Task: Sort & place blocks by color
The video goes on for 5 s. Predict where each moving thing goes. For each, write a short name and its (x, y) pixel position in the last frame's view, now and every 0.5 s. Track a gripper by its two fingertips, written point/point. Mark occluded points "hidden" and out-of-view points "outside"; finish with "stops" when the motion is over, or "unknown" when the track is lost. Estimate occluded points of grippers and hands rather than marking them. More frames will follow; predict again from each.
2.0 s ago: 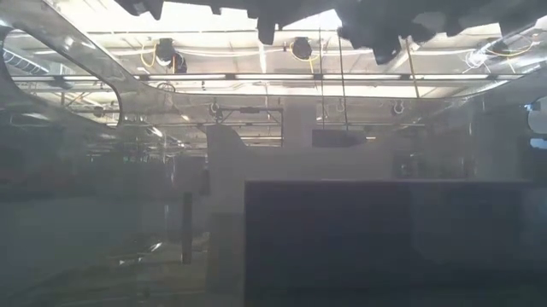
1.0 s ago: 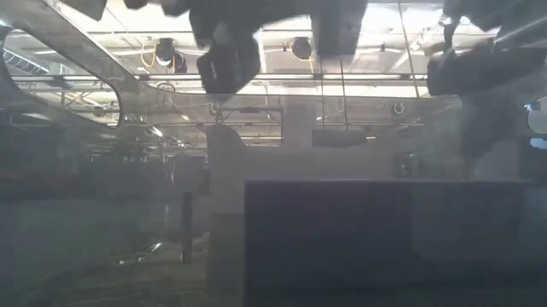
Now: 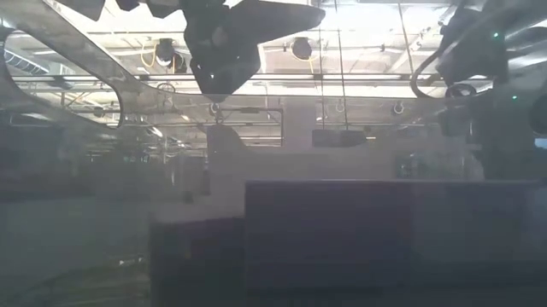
dark rectangular block: (201, 250) (180, 251) stops
robot's left gripper: (314, 14)/outside (329, 35)/outside (349, 58)/(354, 2) (366, 13)/outside (327, 20)/(345, 7) (327, 39)/(344, 24) (336, 42)/(340, 39) (328, 38)/(332, 35) (283, 26)/(286, 24) (180, 126)/(183, 127) (155, 166)/(160, 167)
robot's right gripper: (502, 206)/(509, 200) (499, 204)/(502, 201) (376, 107)/(379, 111) (337, 51)/(340, 53) (338, 53)/(339, 51) (336, 44)/(337, 36) (336, 49)/(336, 38) (362, 74)/(369, 59) (353, 98)/(356, 98) (436, 118)/(427, 141) (486, 118)/(470, 146)

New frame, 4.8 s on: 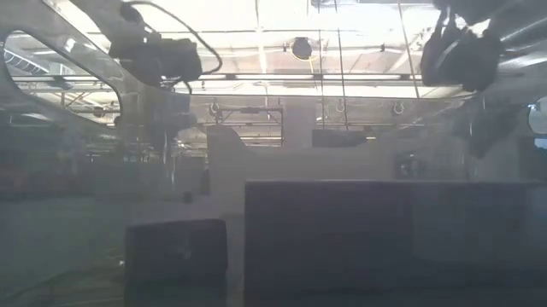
robot's left gripper: (164, 161)/(168, 162) (155, 166)/(161, 167) (157, 168)/(162, 169) (160, 169)/(165, 169) (163, 169)/(168, 169) (164, 169)/(169, 168) (162, 166)/(166, 166) (166, 155)/(171, 155) (233, 46)/(234, 38) outside (271, 7)/(271, 1)
robot's right gripper: (501, 120)/(484, 149) (501, 103)/(477, 135) (503, 47)/(458, 85) outside outside outside (534, 60)/(509, 66) (422, 3)/(412, 9) outside (306, 7)/(308, 6) (297, 17)/(298, 14)

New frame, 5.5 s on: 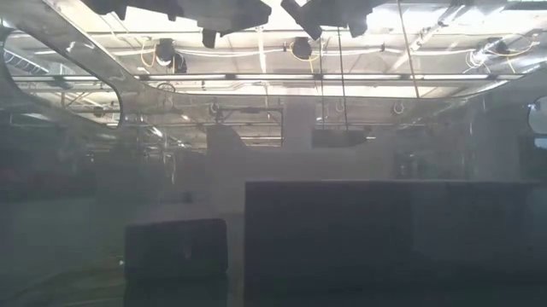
robot's left gripper: (268, 18)/(270, 12) (266, 20)/(269, 17) (269, 10)/outside (271, 5)/outside (274, 44)/(283, 28) (280, 39)/(282, 36) (280, 39)/(281, 36) (269, 65)/(270, 62) (267, 32)/(267, 25) outside outside
robot's right gripper: (297, 19)/(299, 15) (297, 19)/(299, 16) (297, 18)/(299, 14) (280, 27)/(281, 20) (280, 40)/(282, 32) (279, 43)/(281, 34) (292, 58)/(303, 46) (295, 41)/(308, 32) outside outside outside

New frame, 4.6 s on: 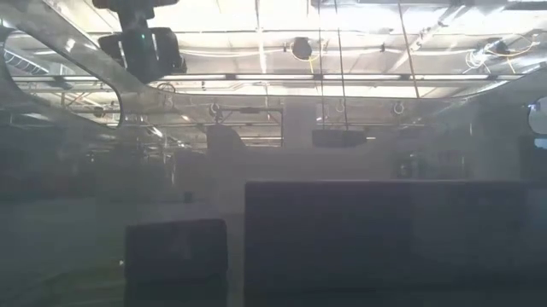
dark rectangular block: (176, 251) (176, 251) (160, 252) (144, 252) stops
large dark blue block: (390, 239) (390, 239) (382, 239) (374, 239) stops
dark purple block: hidden (209, 12) (225, 118) (241, 224) stops
robot's left gripper: outside outside outside (263, 1)/outside outside outside outside outside outside (317, 21)/outside (317, 24)/outside
robot's right gripper: outside outside outside outside outside outside (368, 2)/(372, 2) outside (300, 55)/(305, 56) (294, 109)/(299, 109) (292, 116)/(302, 118)

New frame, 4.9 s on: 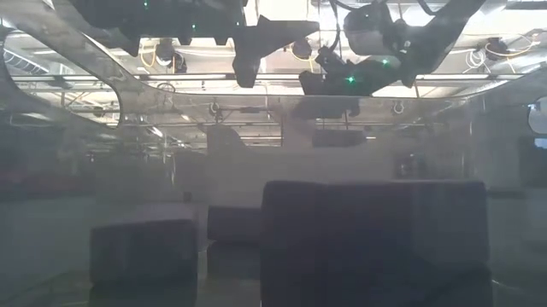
robot's left gripper: (317, 24)/outside (315, 39)/(316, 8) (261, 73)/(263, 57) (192, 63)/(190, 49) (137, 60)/(134, 44) (135, 72)/(125, 55) (135, 85)/(120, 69) (135, 85)/(120, 69) (136, 73)/(122, 57) (144, 64)/(140, 48) (140, 68)/(142, 56)
robot's right gripper: (293, 114)/(301, 116) (293, 96)/(304, 100) (328, 71)/(335, 77) (363, 84)/(366, 94) (385, 90)/(382, 100) (399, 116)/(395, 124) (401, 121)/(396, 128) (401, 122)/(397, 128) (400, 99)/(396, 109) (413, 35)/(407, 54) (427, 21)/(427, 39)

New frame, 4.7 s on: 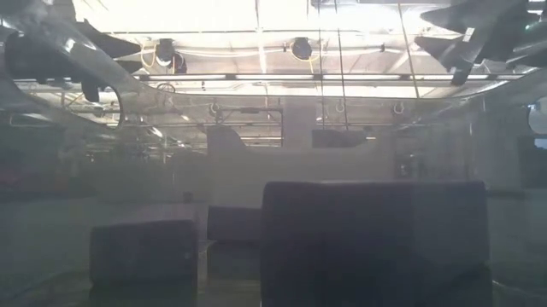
robot's left gripper: (143, 64)/(142, 50) (137, 73)/(142, 62) (128, 80)/(135, 71) (114, 85)/(125, 78) stops
robot's right gripper: (419, 25)/(414, 44) (433, 24)/(435, 41) (446, 42)/(456, 53) (470, 48)/(486, 56) stops

